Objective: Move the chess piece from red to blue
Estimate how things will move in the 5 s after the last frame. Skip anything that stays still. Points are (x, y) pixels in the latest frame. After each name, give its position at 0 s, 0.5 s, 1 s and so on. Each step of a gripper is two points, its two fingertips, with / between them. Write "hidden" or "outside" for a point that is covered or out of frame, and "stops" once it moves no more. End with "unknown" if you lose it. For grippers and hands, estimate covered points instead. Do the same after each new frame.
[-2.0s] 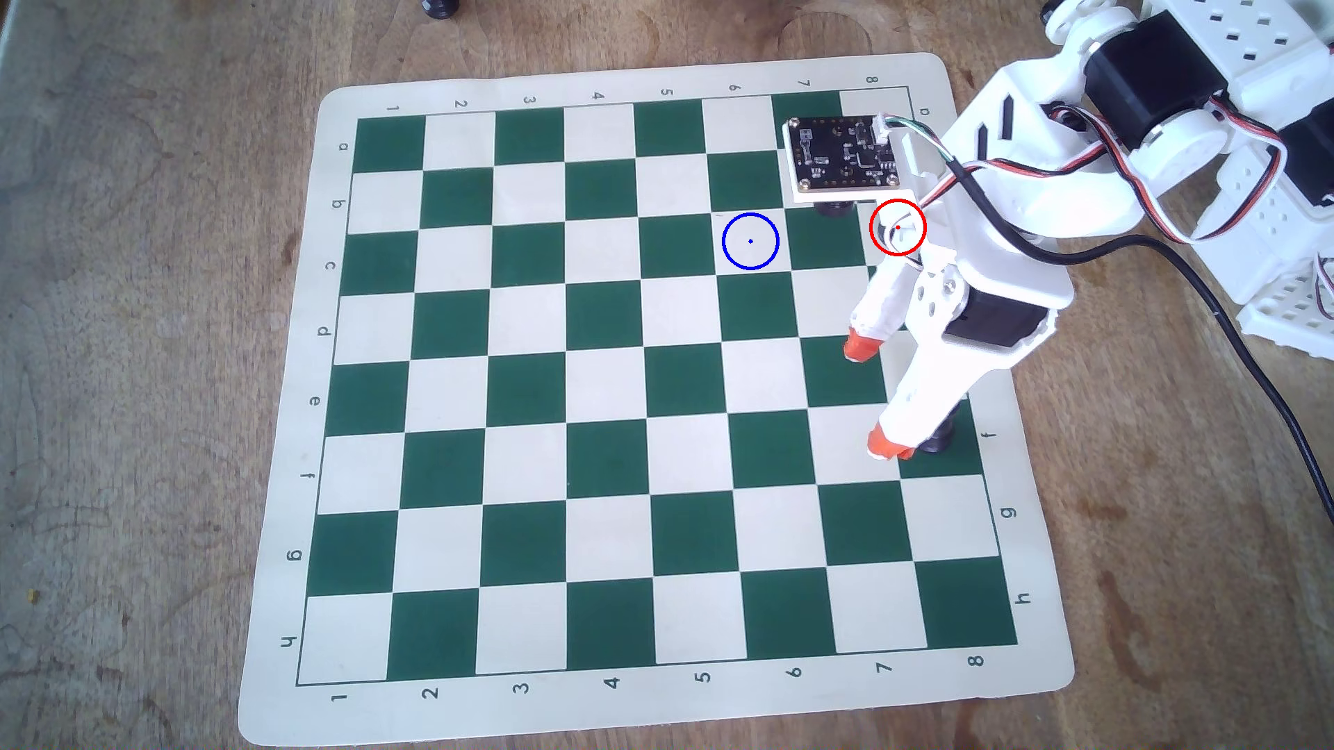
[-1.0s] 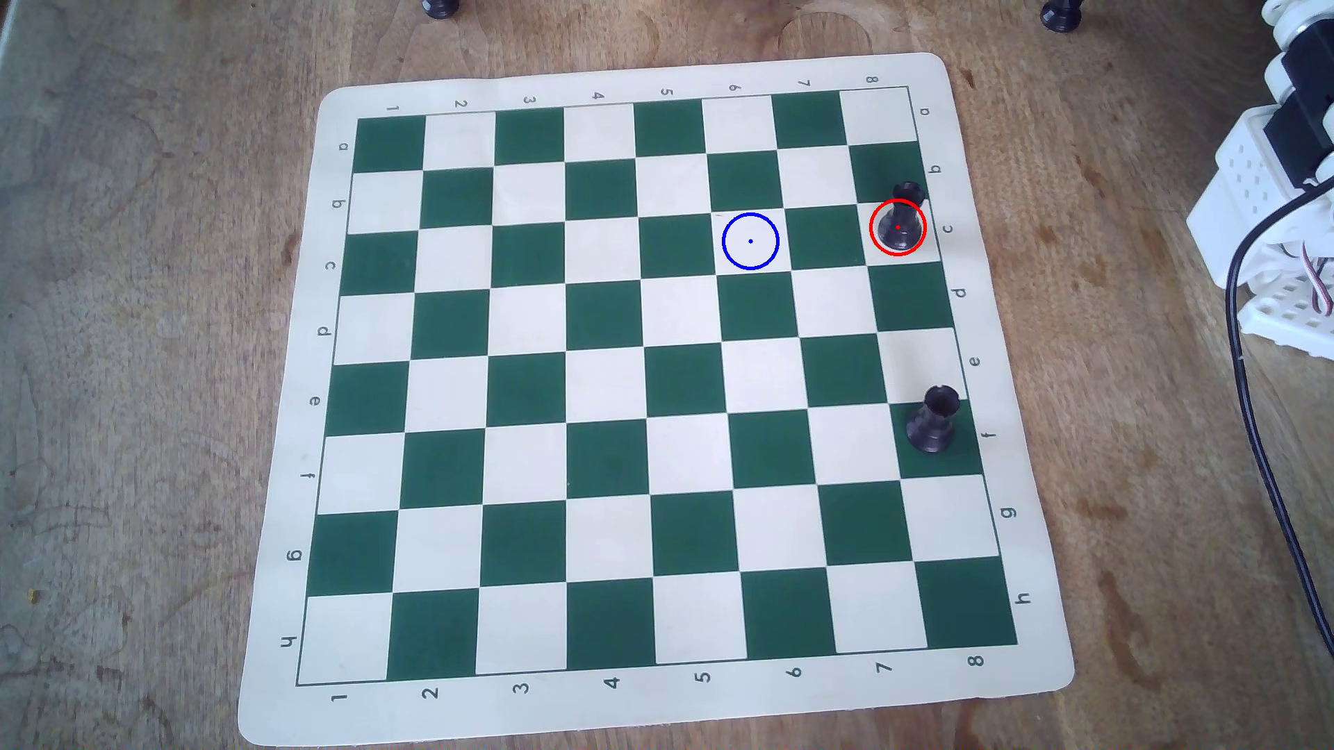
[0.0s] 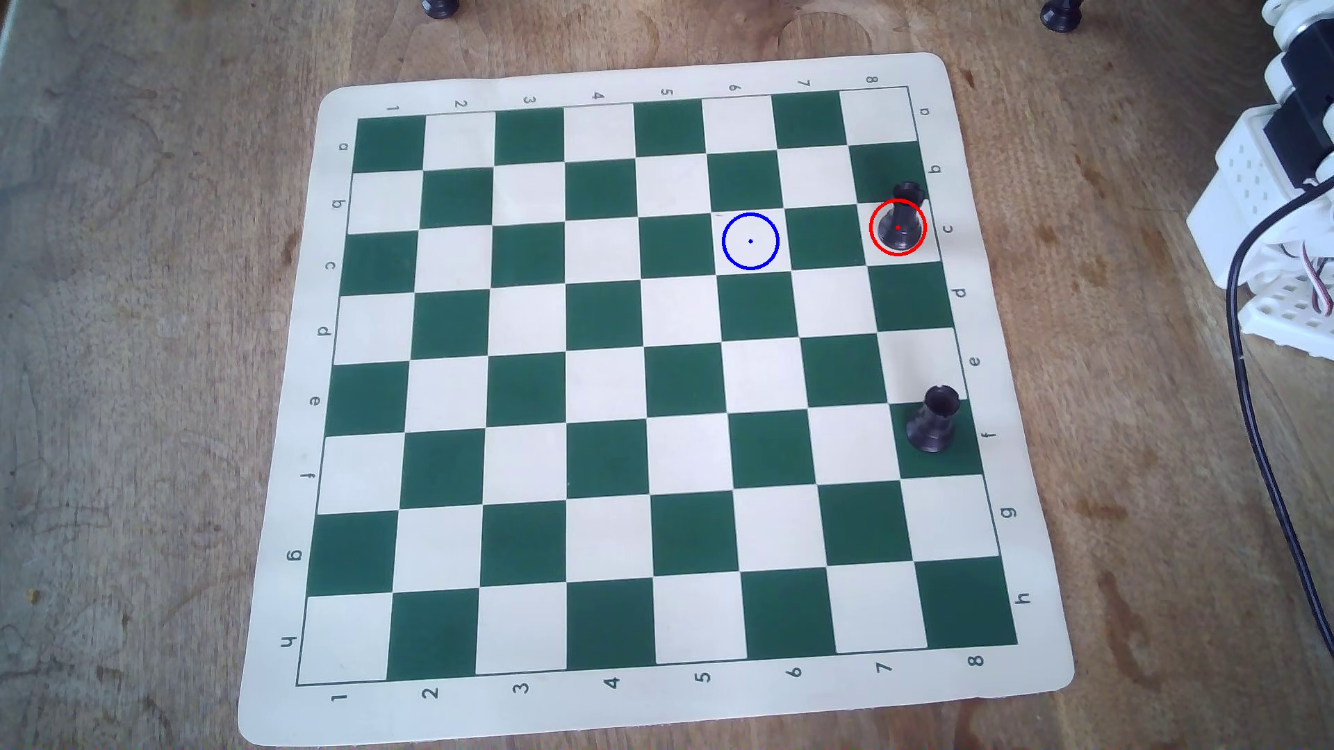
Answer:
gripper: outside outside outside outside outside outside outside/(998, 72) (1048, 108)/(1027, 181) (983, 179)/(959, 239) (933, 212)/(907, 273) (897, 208)/(872, 276)

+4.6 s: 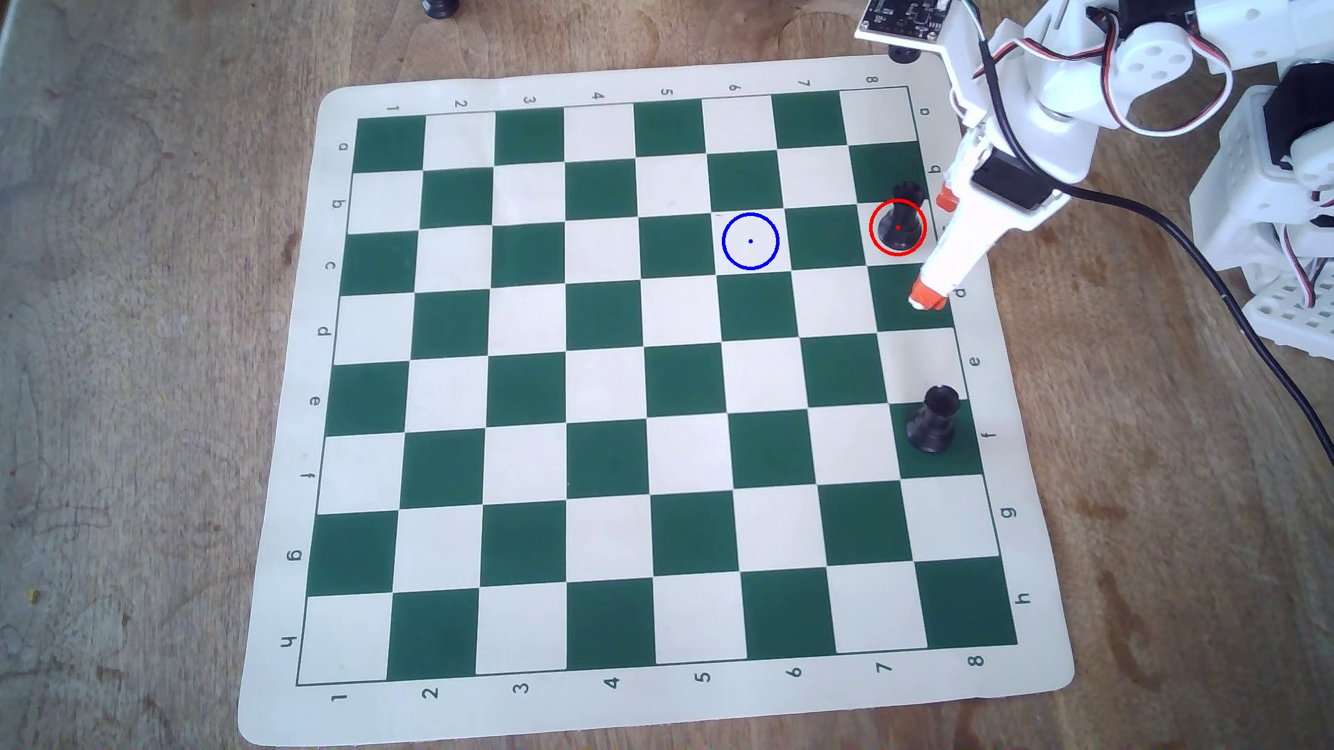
black rook: (900, 217) (900, 217) (900, 217) (900, 217) (903, 210) (877, 152) (831, 94) (786, 169) (757, 217) stops
gripper: (922, 215)/(897, 276) (893, 207)/(869, 274) (881, 194)/(862, 245) (877, 190)/(866, 220) (887, 197)/(883, 208) (906, 163)/(903, 173) (802, 106)/(798, 117) (751, 212)/(746, 222) (743, 213)/(738, 222) (732, 211)/(711, 249) (805, 183)/(779, 243)

